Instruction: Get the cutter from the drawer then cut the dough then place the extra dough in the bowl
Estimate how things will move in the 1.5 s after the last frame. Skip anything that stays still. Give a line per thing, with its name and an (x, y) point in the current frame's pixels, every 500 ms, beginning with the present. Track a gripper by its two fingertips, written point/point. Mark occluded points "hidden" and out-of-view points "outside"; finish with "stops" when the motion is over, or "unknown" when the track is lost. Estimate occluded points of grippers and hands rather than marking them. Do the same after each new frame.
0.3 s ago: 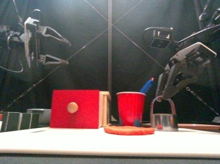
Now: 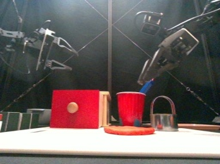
left gripper: (78, 55)/(71, 69) (92, 77)/(89, 81) (96, 98)/(89, 99) (97, 102)/(89, 103)
right gripper: (142, 85)/(139, 83) (114, 92)/(109, 90) (68, 107)/(66, 103) (67, 115)/(68, 109)

